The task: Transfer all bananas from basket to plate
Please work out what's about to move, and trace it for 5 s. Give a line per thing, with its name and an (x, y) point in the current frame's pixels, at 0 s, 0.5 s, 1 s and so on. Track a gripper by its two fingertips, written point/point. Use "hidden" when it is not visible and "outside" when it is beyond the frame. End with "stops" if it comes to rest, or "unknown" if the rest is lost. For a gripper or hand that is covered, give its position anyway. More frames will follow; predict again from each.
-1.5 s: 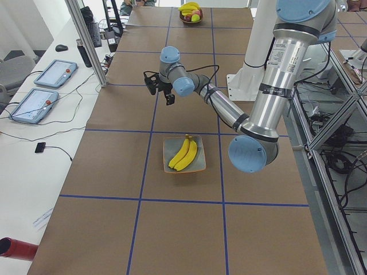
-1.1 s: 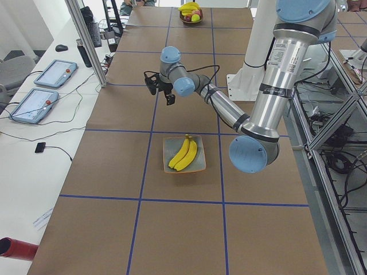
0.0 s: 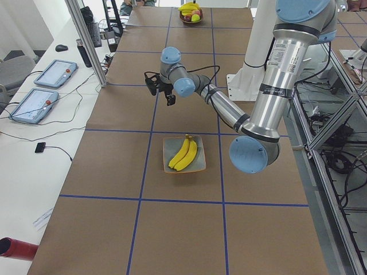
yellow banana: (190, 6) (190, 6) (189, 5) (189, 5) (186, 3) (183, 2) (182, 1) hidden hidden (148, 13) (145, 31)
robot's left gripper: (168, 105)/(161, 92) (168, 105)/(161, 93) (168, 105)/(161, 93) (168, 105)/(161, 92) (169, 104)/(161, 91) (169, 103)/(162, 91) (169, 103)/(161, 90) (167, 102)/(160, 90) (159, 97)/(154, 84) (155, 97)/(149, 84) (151, 90)/(147, 76)
robot's right gripper: (195, 3)/(195, 1) (193, 4)/(193, 2) (194, 4)/(194, 3) (194, 5)/(194, 4) (192, 4)/(192, 4) (189, 1)/(189, 0) outside outside outside (151, 14)/(152, 14) (148, 34)/(150, 34)

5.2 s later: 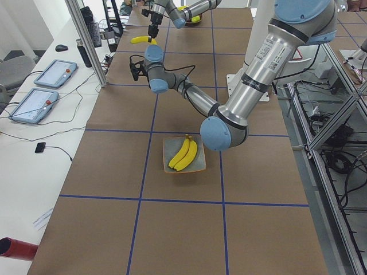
yellow banana: (143, 40) (153, 51) (162, 61) (163, 61) (164, 61) (165, 61) (166, 63) (164, 71) (161, 86) (162, 103) (164, 120)
robot's left gripper: (150, 86)/(146, 72) (153, 77)/(151, 62) (157, 70)/(156, 55) (161, 68)/(160, 53) (163, 67)/(162, 53) (163, 66)/(162, 54) (164, 63)/(164, 57) (164, 66)/(163, 60) (154, 89)/(153, 83) (156, 108)/(152, 103) (164, 124)/(160, 121)
robot's right gripper: (150, 43)/(152, 43) (160, 56)/(161, 57) (168, 61)/(169, 62) (170, 61)/(170, 63) (169, 60)/(169, 62) (170, 61)/(170, 63) (171, 60)/(171, 62) (176, 52)/(175, 55) (172, 45)/(172, 48) (169, 46)/(170, 48) (169, 48)/(170, 49)

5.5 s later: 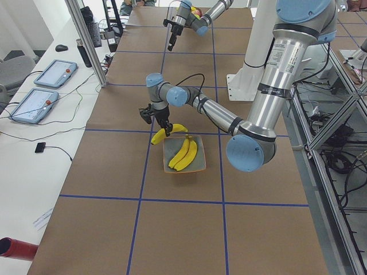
yellow banana: (167, 132) (170, 136) (172, 141) (173, 144) (175, 147) stops
robot's left gripper: (168, 136)/(165, 133) (170, 140)/(167, 138) (172, 145)/(168, 142) (173, 147)/(169, 144) (176, 146)/(167, 138) (169, 126)/(161, 117) (161, 113)/(156, 102) (158, 112)/(155, 100) (158, 111)/(155, 99) (158, 109)/(154, 97) (158, 108)/(154, 96)
robot's right gripper: (169, 49)/(170, 50) (169, 49)/(170, 50) (169, 49)/(170, 50) (169, 49)/(170, 50) (169, 49)/(170, 51) (166, 43)/(168, 43) (164, 22)/(166, 21) (170, 9)/(172, 5) (182, 8)/(182, 3) (189, 9)/(189, 3) (189, 9)/(190, 3)

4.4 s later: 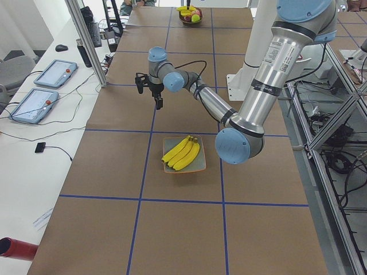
yellow banana: (186, 9) (186, 9) (186, 9) (186, 9) (186, 9) (186, 9) (186, 8) (186, 6) (177, 5) (166, 6) (167, 22)
robot's left gripper: (158, 109)/(154, 97) (158, 108)/(154, 96) (158, 107)/(155, 95) (158, 106)/(155, 94) (159, 105)/(155, 93) (159, 104)/(156, 92) (160, 103)/(156, 90) (160, 101)/(156, 88) (160, 101)/(157, 89) (158, 101)/(155, 88) (153, 95)/(150, 82)
robot's right gripper: (188, 9)/(189, 4) (189, 9)/(190, 3) (189, 9)/(190, 3) (190, 9)/(190, 4) (190, 10)/(190, 5) (190, 10)/(191, 5) (190, 9)/(190, 6) (188, 8)/(189, 5) outside (170, 5)/(170, 3) (159, 23)/(160, 22)

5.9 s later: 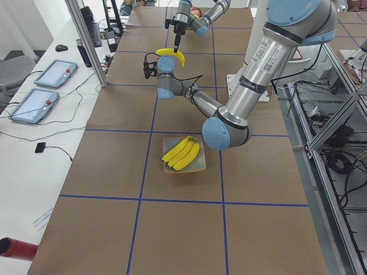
yellow banana: (172, 54) (175, 56) (178, 58) (179, 60) (180, 59) (180, 59) (175, 74) (169, 90) (161, 115) (165, 122) (169, 129)
robot's left gripper: (161, 81)/(159, 67) (166, 70)/(166, 55) (171, 66)/(171, 51) (173, 65)/(173, 51) (173, 60)/(173, 53) (174, 59)/(174, 53) (167, 67)/(166, 61) (163, 92)/(162, 86) (157, 116)/(154, 110) (158, 126)/(155, 121) (168, 134)/(165, 131)
robot's right gripper: (175, 52)/(175, 53) (178, 56)/(178, 58) (181, 58)/(181, 60) (181, 57)/(181, 60) (181, 57)/(180, 59) (180, 53)/(180, 58) (180, 45)/(179, 51) (172, 36)/(172, 41) (169, 34)/(170, 37) stops

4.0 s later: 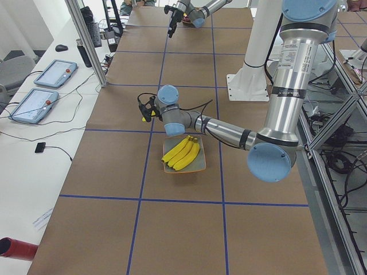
yellow banana: (161, 115) (165, 122) (169, 129) (171, 134) (171, 137) (171, 141) (172, 146) stops
robot's left gripper: (157, 116)/(154, 110) (158, 126)/(154, 121) (168, 134)/(165, 131) (167, 141)/(163, 138) (167, 143)/(163, 140) (167, 145)/(161, 141) (168, 145)/(158, 138) (157, 137)/(151, 127) (145, 137)/(146, 123) (137, 147)/(142, 132) (131, 161)/(137, 144)
robot's right gripper: (169, 34)/(170, 37) (168, 33)/(169, 36) (167, 34)/(168, 36) (167, 34)/(168, 36) (167, 33)/(168, 36) (167, 33)/(169, 36) (167, 32)/(169, 35) (163, 24)/(164, 25) (160, 16)/(161, 13) (161, 11)/(162, 7) (166, 9)/(167, 5)

